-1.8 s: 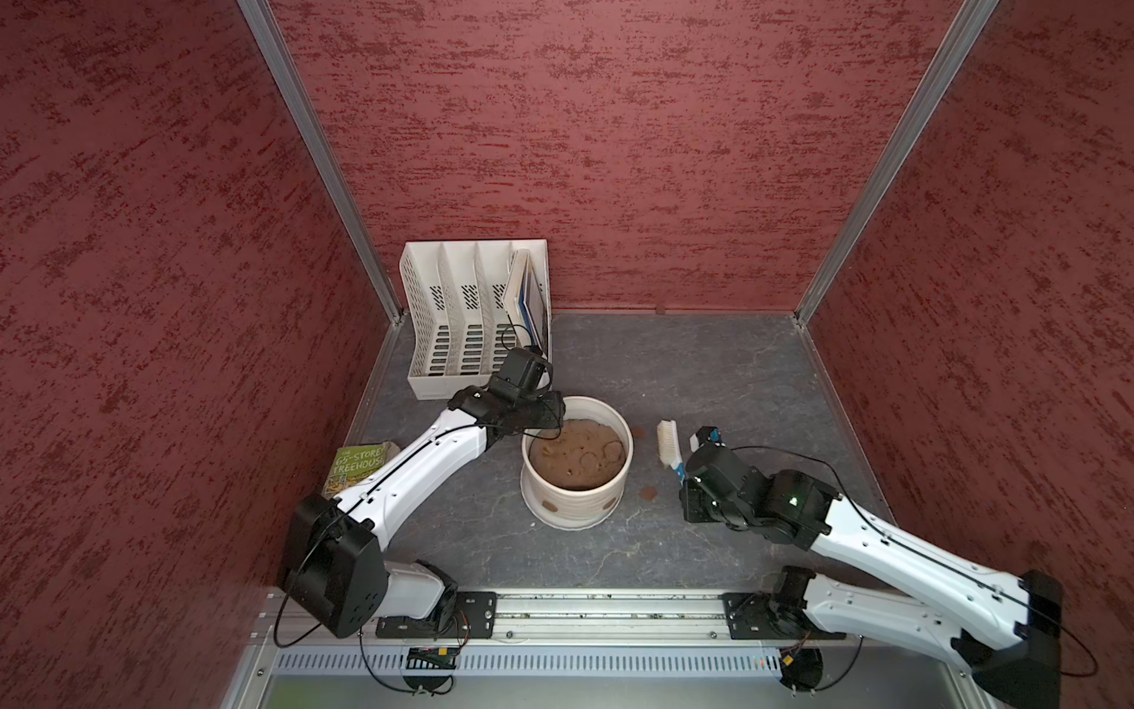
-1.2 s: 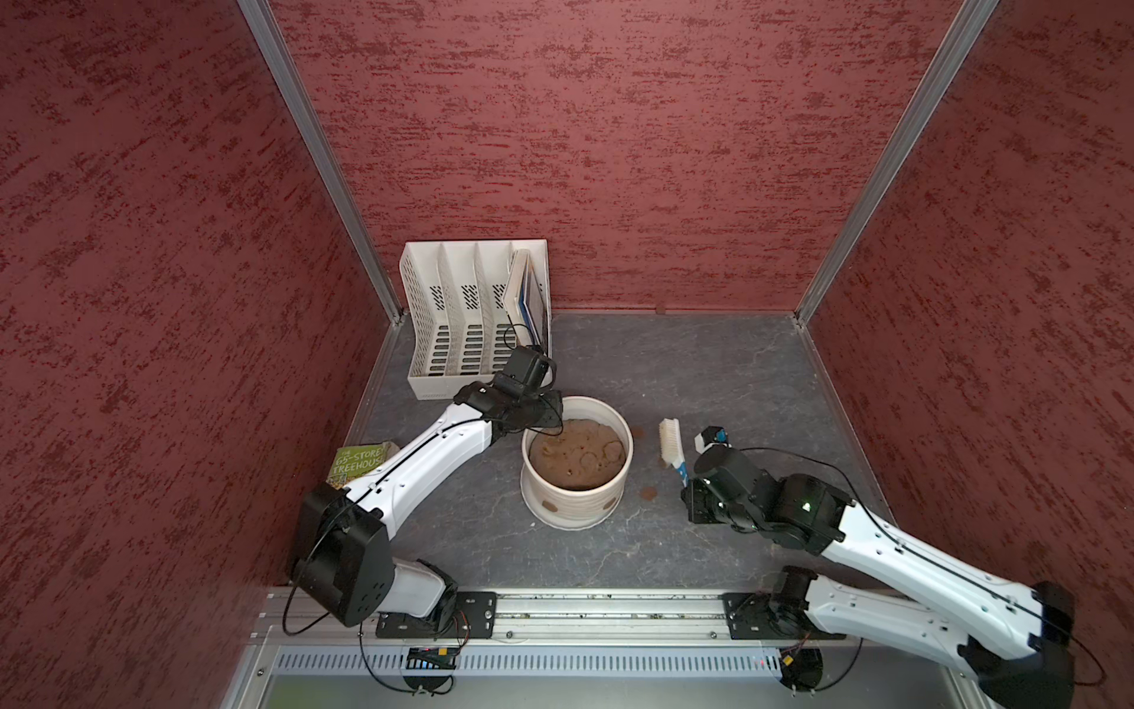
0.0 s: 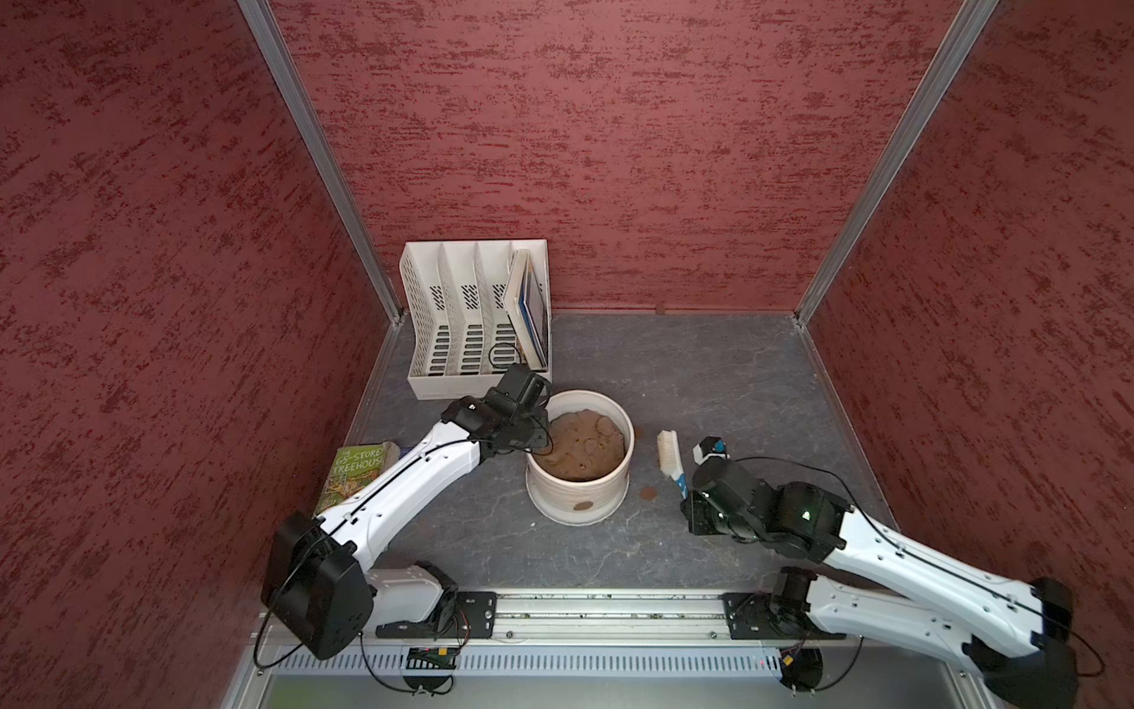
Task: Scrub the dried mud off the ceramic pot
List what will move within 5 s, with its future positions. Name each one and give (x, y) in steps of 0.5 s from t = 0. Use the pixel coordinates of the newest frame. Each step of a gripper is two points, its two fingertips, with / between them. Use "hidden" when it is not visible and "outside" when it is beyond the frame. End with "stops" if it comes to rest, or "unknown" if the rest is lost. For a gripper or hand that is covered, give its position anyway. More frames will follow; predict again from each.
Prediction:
scrub brush with blue handle: (679, 475) (672, 486) (670, 484) (650, 493) (648, 491) (661, 489) (670, 498) (654, 498) (655, 487) (666, 484) (670, 482)
robot's left gripper: (529, 431)/(541, 430) (532, 426)/(550, 424) (530, 431)/(537, 431) (518, 444)/(524, 444) (518, 436)/(535, 434) (526, 431)/(531, 430) (534, 428)/(539, 428) (536, 429)/(541, 430) (536, 428)/(541, 429) (534, 428)/(540, 429) (496, 456)/(504, 455)
robot's right gripper: (682, 506)/(688, 505) (675, 516)/(681, 516) (673, 513)/(680, 513) (653, 521)/(659, 520) (650, 520)/(656, 519) (665, 519)/(671, 518) (674, 528)/(680, 527) (658, 530)/(664, 528) (656, 511)/(662, 510) (671, 513)/(678, 512) (678, 505)/(685, 505)

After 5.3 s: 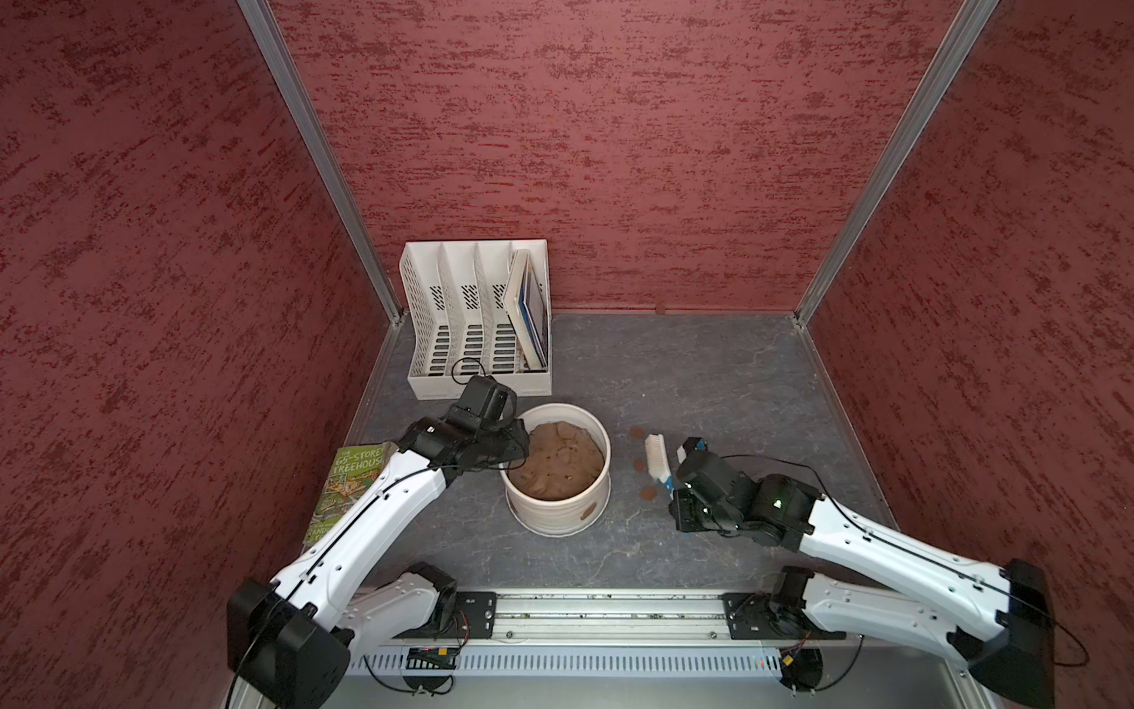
white ceramic pot with soil: (556, 470) (562, 464) (562, 464) (565, 464) (564, 462) (563, 459) (563, 459) (562, 459) (564, 457) (568, 455) (572, 452)
scrub brush with blue handle: (668, 480) (663, 486) (663, 482) (663, 482) (662, 487) (661, 490) (662, 489) (662, 488) (659, 489) (652, 491) (646, 492)
robot's left gripper: (504, 446)/(529, 440) (516, 409)/(547, 407) (527, 403)/(557, 407) (530, 410)/(545, 412) (520, 423)/(525, 423) (509, 436)/(529, 434) (517, 417)/(541, 414) (517, 418)/(540, 416) (518, 421)/(532, 420) stops
robot's right gripper: (671, 508)/(676, 507) (667, 513)/(673, 512) (666, 510)/(672, 509) (666, 509)/(672, 509) (665, 510)/(672, 510) (667, 519)/(673, 518) (670, 517)/(676, 516) (668, 516)/(674, 516) (666, 518)/(672, 517) (659, 517)/(665, 516) (649, 524)/(656, 522)

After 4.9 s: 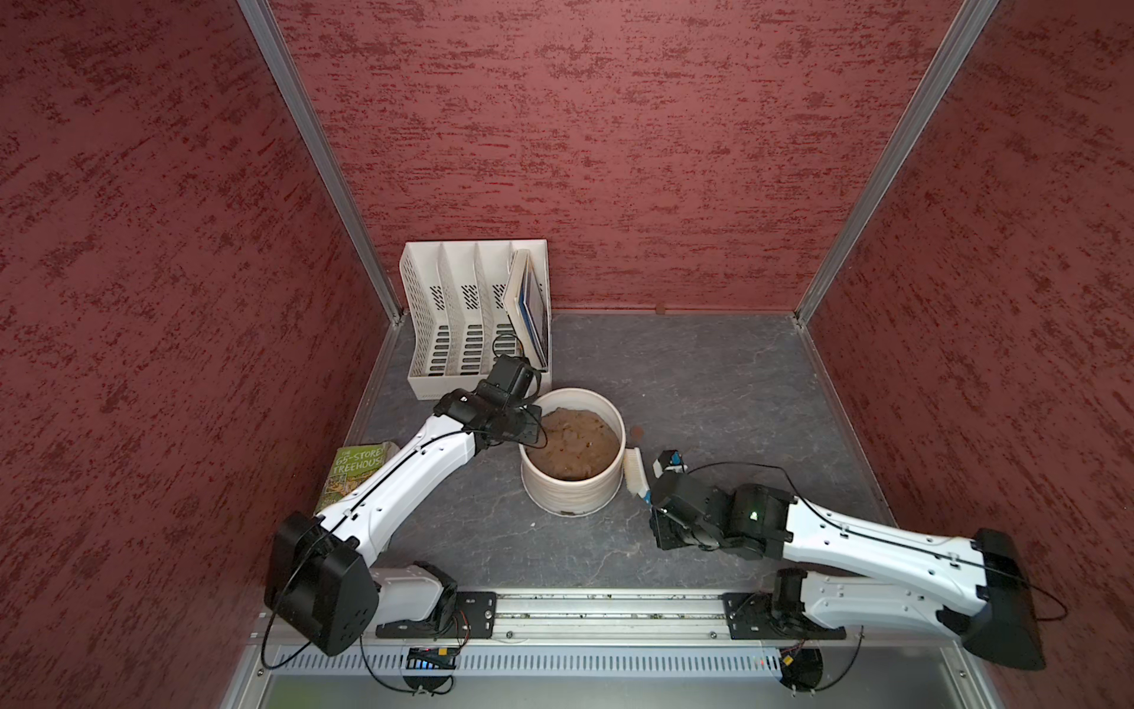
scrub brush with blue handle: (647, 493) (643, 484) (646, 476) (662, 468) (676, 470) (683, 485) (690, 493) (695, 495) (703, 498) stops
robot's left gripper: (526, 424)/(530, 424) (526, 424)/(530, 425) (522, 427)/(527, 428) (517, 434)/(522, 435) (515, 428)/(538, 428) (493, 421)/(521, 418) (480, 426)/(510, 422) (478, 426)/(508, 420) (479, 427)/(509, 421) (479, 428)/(509, 422) (442, 410)/(488, 399)
robot's right gripper: (651, 523)/(657, 522) (645, 512)/(651, 511) (651, 496)/(657, 495) (666, 496)/(672, 495) (699, 492)/(706, 492) (702, 514)/(709, 513) (697, 511)/(704, 509) (703, 514)/(709, 513) (701, 515)/(712, 514) (699, 504)/(716, 502) (694, 453)/(744, 454)

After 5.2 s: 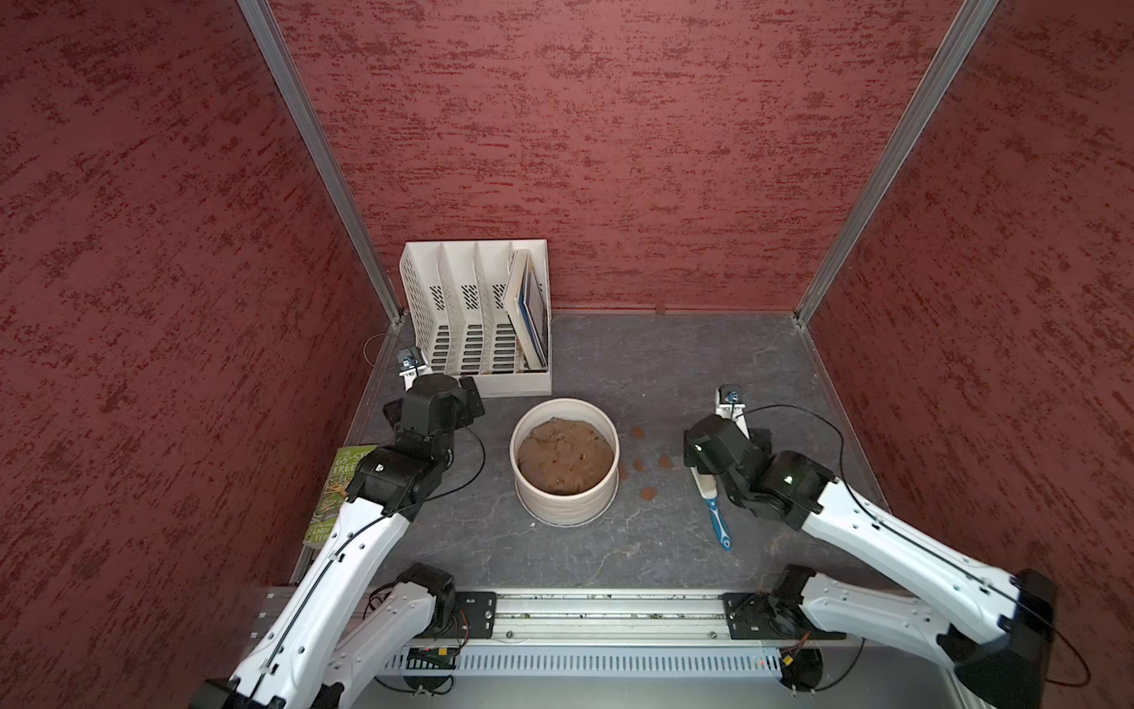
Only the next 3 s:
robot's left gripper: (412, 397)/(464, 380) (395, 428)/(437, 408) (429, 408)/(470, 399) (435, 401)/(477, 394) stops
robot's right gripper: (695, 432)/(747, 430) (786, 419)/(832, 442) (743, 396)/(787, 407) (733, 392)/(776, 397) stops

